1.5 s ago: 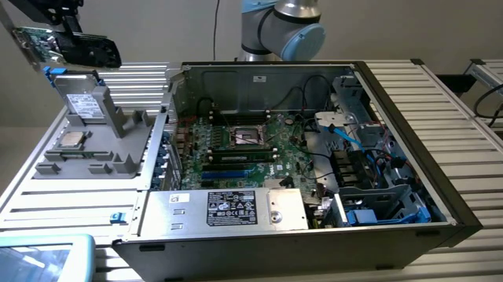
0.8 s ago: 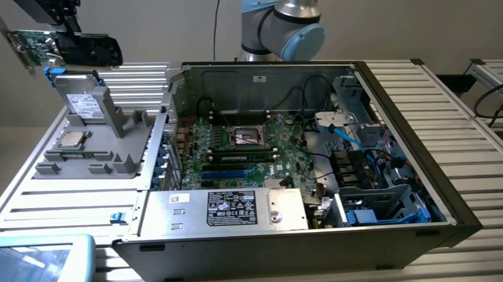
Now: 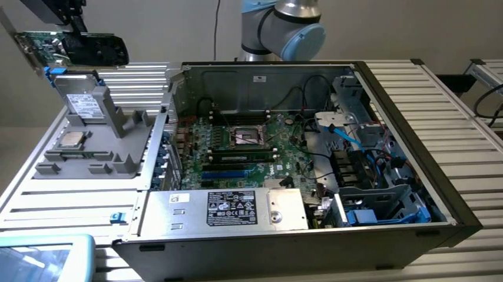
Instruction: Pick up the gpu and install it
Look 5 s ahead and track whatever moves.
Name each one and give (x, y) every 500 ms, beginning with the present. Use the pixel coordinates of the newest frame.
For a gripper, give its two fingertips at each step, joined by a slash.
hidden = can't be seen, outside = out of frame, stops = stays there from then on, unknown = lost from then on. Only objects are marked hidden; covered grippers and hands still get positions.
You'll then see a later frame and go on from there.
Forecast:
green graphics card with black cooler: (69, 49) (84, 49) (99, 49) (111, 50) (124, 50) (138, 51) (151, 51) (164, 52) (177, 53) (193, 54) (206, 55)
gripper: (81, 41)/(77, 46) (95, 41)/(91, 46) (109, 40)/(105, 45) (123, 40)/(120, 45) (135, 41)/(133, 46) (146, 42)/(144, 46) (159, 42)/(157, 47) (172, 43)/(171, 47) (186, 43)/(185, 48) (200, 44)/(199, 49) (213, 45)/(213, 50)

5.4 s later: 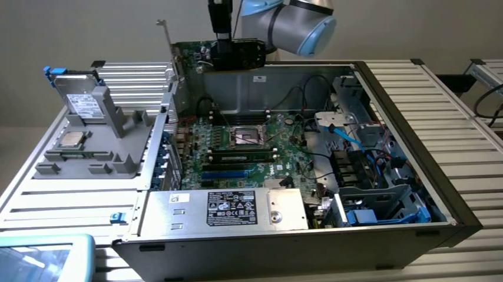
green graphics card with black cooler: (217, 56) (225, 57) (229, 57) (229, 57) (229, 57) (229, 60) (229, 64) (229, 68) (229, 73) (230, 79) (231, 89)
gripper: (223, 46)/(223, 51) (235, 47)/(235, 52) (236, 47)/(236, 52) (236, 47)/(236, 52) (236, 47)/(236, 52) (236, 47)/(236, 52) (236, 49)/(236, 54) (236, 53)/(236, 58) (236, 60)/(236, 65) (237, 68)/(236, 74) (237, 78)/(237, 84)

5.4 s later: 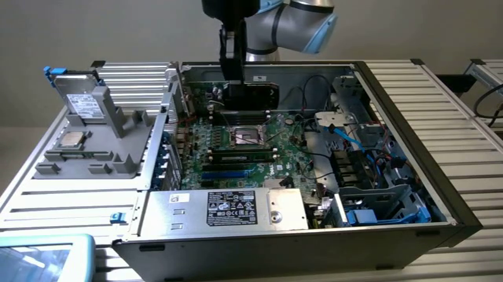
green graphics card with black cooler: (232, 96) (232, 103) (232, 110) (232, 118) (233, 126) (233, 131) (232, 135) (231, 139) (229, 145) stops
gripper: (238, 86)/(237, 92) (238, 96)/(238, 103) (238, 101)/(238, 108) (238, 108)/(238, 114) (239, 116)/(238, 123) (239, 122)/(238, 129) (238, 126)/(238, 133) (238, 130)/(238, 137) (236, 138)/(237, 145) stops

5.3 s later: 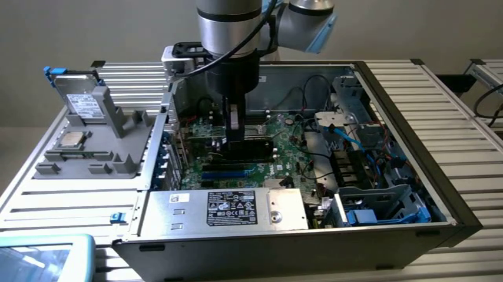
green graphics card with black cooler: (228, 149) (228, 150) (228, 152) (228, 153) (228, 155) (227, 156) (226, 157) (224, 158) (222, 160) stops
gripper: (236, 140)/(236, 147) (235, 142)/(235, 149) (235, 145)/(235, 152) (235, 146)/(235, 153) (235, 147)/(235, 154) (234, 150)/(234, 157) (234, 150)/(233, 157) (233, 151)/(233, 158) (231, 153)/(230, 160) stops

